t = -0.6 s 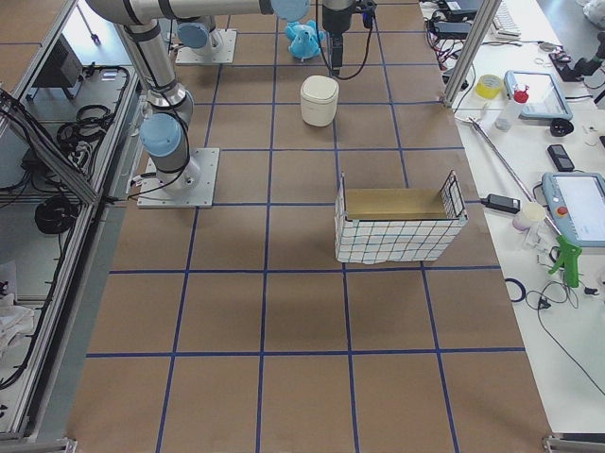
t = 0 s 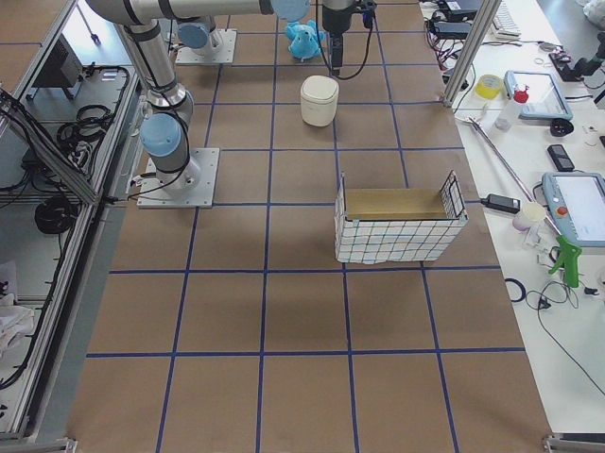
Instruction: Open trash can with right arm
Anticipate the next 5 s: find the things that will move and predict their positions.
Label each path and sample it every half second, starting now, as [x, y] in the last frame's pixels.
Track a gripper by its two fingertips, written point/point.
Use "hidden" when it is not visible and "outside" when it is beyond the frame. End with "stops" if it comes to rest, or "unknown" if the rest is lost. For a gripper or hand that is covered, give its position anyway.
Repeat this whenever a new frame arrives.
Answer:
black robot gripper: [337, 74]/[336, 70] [337, 74]/[336, 70] [337, 74]/[336, 70] [333, 71]/[332, 67] [325, 66]/[325, 63] [319, 62]/[319, 59] [325, 76]/[325, 74] [327, 81]/[327, 78] [326, 81]/[326, 78] [325, 80]/[325, 77] [330, 76]/[329, 73]

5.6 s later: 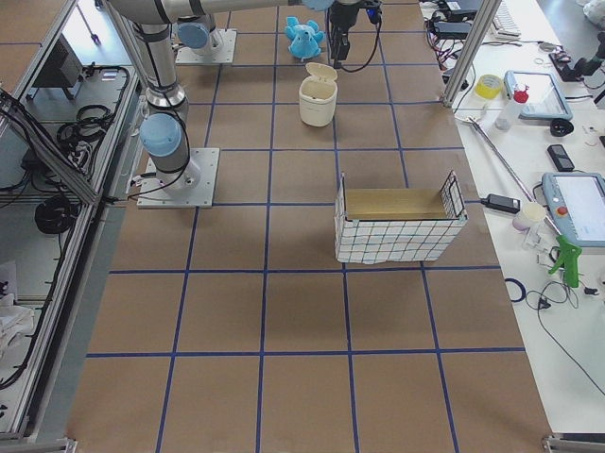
black robot gripper: [338, 67]/[337, 64] [338, 71]/[336, 68] [337, 75]/[335, 72] [336, 79]/[334, 76] [334, 80]/[334, 77] [333, 79]/[333, 76] [332, 78]/[332, 75] [331, 78]/[331, 75] stops

